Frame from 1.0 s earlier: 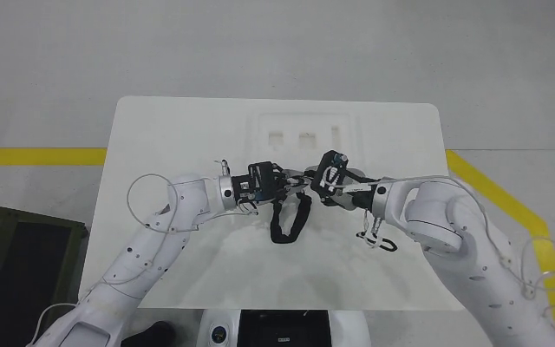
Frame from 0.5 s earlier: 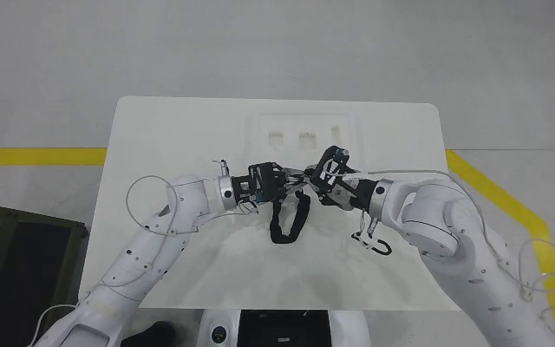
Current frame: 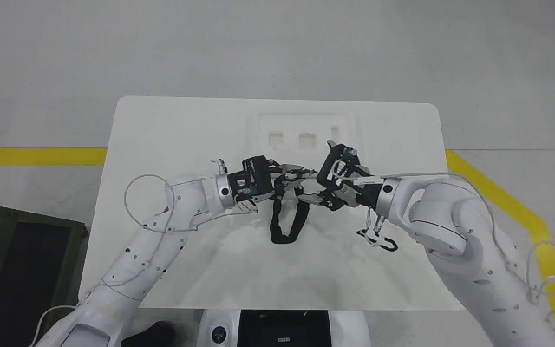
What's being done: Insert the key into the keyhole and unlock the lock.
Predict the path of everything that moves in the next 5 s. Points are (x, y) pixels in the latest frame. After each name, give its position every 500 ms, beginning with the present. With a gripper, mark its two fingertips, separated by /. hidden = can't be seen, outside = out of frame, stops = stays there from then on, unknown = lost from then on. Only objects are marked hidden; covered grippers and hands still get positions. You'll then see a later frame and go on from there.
black fabric-covered chain lock: (289, 209) (289, 208) (289, 207) (288, 206) (286, 203) (284, 197) (285, 193) (286, 193) (290, 196) (298, 199) (305, 201)
small metal key: (311, 173) (312, 167) (312, 166) (311, 167) (307, 163) (300, 151) (301, 142) (301, 142) hidden hidden hidden
left gripper: (304, 167)/(305, 175) (304, 165)/(305, 172) (306, 164)/(306, 172) (308, 164)/(307, 173) (304, 160)/(303, 167) (296, 149)/(297, 154) (295, 143)/(297, 150) (296, 146)/(297, 153) (293, 148)/(294, 154) (289, 150)/(290, 154) (286, 151)/(286, 154)
right gripper: (329, 141)/(297, 197) (322, 144)/(306, 174) (314, 154)/(309, 165) (311, 160)/(309, 166) (321, 145)/(304, 166) (336, 134)/(299, 180) (325, 144)/(286, 195) (303, 156)/(286, 182) (300, 163)/(297, 172) (309, 163)/(307, 170) (326, 165)/(325, 171)

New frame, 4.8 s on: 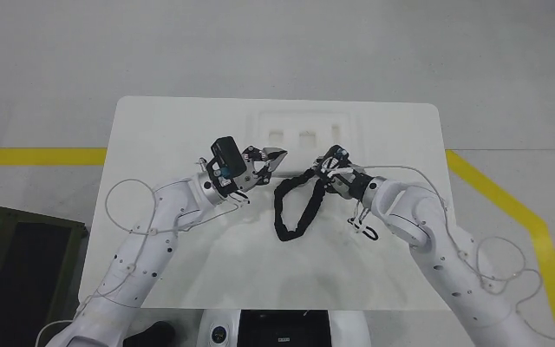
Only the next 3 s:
black fabric-covered chain lock: (302, 201) (310, 200) (316, 204) stops
left gripper: (287, 151)/(287, 154) (284, 152)/(284, 154) (283, 159)/(283, 161) (247, 128)/(273, 163) (219, 108)/(261, 155) (206, 101)/(252, 146) (206, 101)/(252, 146)
right gripper: (314, 164)/(313, 169) (343, 167)/(342, 173) (361, 170)/(343, 189) (401, 159)/(355, 185) (432, 155)/(372, 183) (447, 155)/(384, 181) (447, 155)/(384, 181)

